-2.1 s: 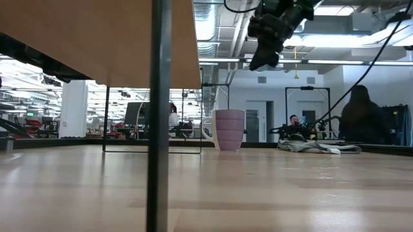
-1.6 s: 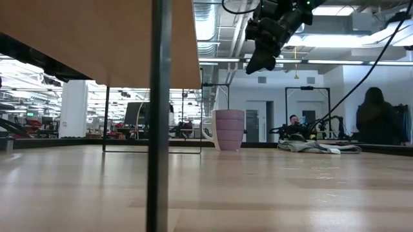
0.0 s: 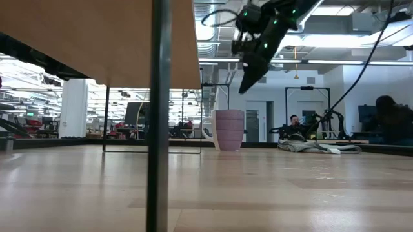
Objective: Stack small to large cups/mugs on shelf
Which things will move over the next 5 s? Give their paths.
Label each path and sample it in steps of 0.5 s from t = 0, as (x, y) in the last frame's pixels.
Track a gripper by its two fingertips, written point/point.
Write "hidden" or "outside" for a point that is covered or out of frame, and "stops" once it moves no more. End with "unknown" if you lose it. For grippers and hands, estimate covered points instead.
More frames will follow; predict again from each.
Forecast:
purple and white mug: (226, 130) (226, 130) (226, 130) (226, 130) (226, 130) (226, 130) (226, 130) (227, 130) (228, 130) (229, 130) (231, 121)
robot's right gripper: (240, 92)/(241, 92) (230, 96)/(230, 95) (234, 97)/(234, 97) (231, 97)/(234, 96) (235, 98)/(245, 99) (234, 97)/(240, 96) (238, 101)/(245, 102) (240, 102)/(249, 105) (237, 114)/(246, 115) (236, 121)/(242, 122) (238, 119)/(238, 119)

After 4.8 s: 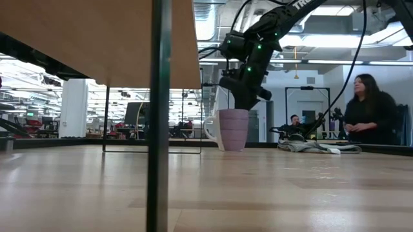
purple and white mug: (230, 130) (233, 106) (237, 83) (245, 57) (238, 14) hidden hidden hidden hidden hidden hidden
robot's left gripper: (103, 75)/(103, 74) (103, 75)/(103, 74) (103, 75)/(103, 74) (103, 75)/(103, 74) (103, 76)/(103, 74) (102, 76)/(102, 75) (104, 73)/(104, 71) (106, 66)/(106, 65) (106, 68)/(106, 67) stops
robot's right gripper: (236, 119)/(238, 119) (238, 118)/(238, 118) (239, 89)/(239, 89) (256, 54)/(256, 54) (256, 7)/(256, 7) outside outside outside outside outside outside

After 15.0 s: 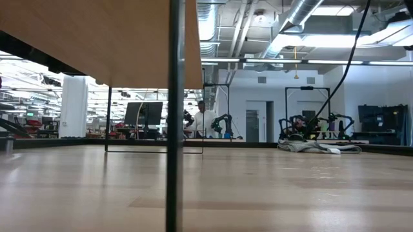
robot's left gripper: (106, 72)/(105, 72) (106, 72)/(105, 72) (106, 73)/(105, 72) (106, 73)/(105, 72) (106, 73)/(105, 72) (106, 73)/(105, 72) (106, 73)/(105, 72) (105, 75)/(104, 74) (105, 75)/(104, 73) (105, 75)/(104, 73) (102, 45)/(99, 41)
robot's right gripper: outside outside outside outside outside outside outside (245, 2)/(245, 6) (254, 25)/(253, 28) (271, 70)/(270, 72) (265, 64)/(265, 68)

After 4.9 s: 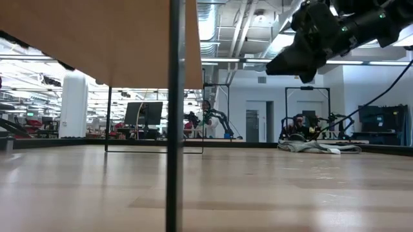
robot's left gripper: (104, 57)/(102, 53) (89, 5)/outside (31, 35)/(22, 26) (20, 43)/(9, 33) (23, 53)/(1, 37) outside outside outside outside outside outside
robot's right gripper: (267, 68)/(267, 72) (260, 82)/(260, 85) (249, 99)/(249, 102) (244, 77)/(244, 82) (244, 79)/(245, 83) (247, 89)/(248, 92) stops

